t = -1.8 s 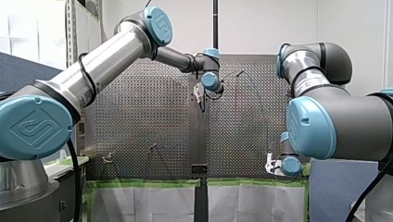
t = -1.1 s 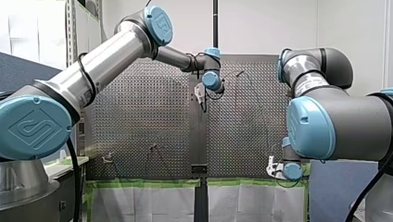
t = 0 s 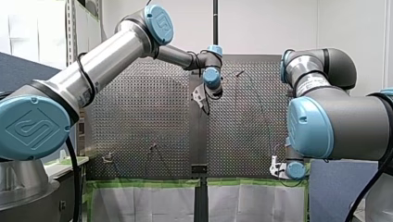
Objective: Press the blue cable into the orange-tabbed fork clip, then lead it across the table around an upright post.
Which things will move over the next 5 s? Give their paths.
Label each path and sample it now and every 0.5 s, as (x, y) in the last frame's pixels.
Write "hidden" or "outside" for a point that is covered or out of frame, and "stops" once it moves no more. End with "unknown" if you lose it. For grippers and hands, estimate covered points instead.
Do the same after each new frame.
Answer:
robot's left gripper: (217, 92) (216, 91) (216, 87) (224, 75) (232, 72) (234, 65) (232, 68) (231, 66) (225, 64) (224, 64) (224, 59)

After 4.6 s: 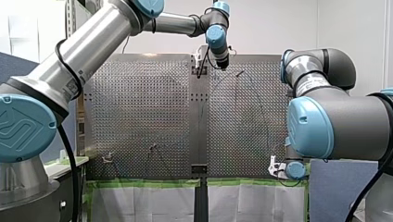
robot's left gripper: (224, 64) (224, 56) (224, 43) (219, 28) (213, 26) (211, 39) (209, 52) (202, 64) (193, 77) (191, 98) (187, 108)

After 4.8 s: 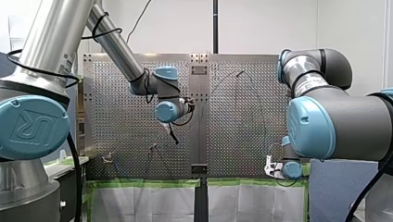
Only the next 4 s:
robot's left gripper: (190, 103) (183, 118) (177, 132) stops

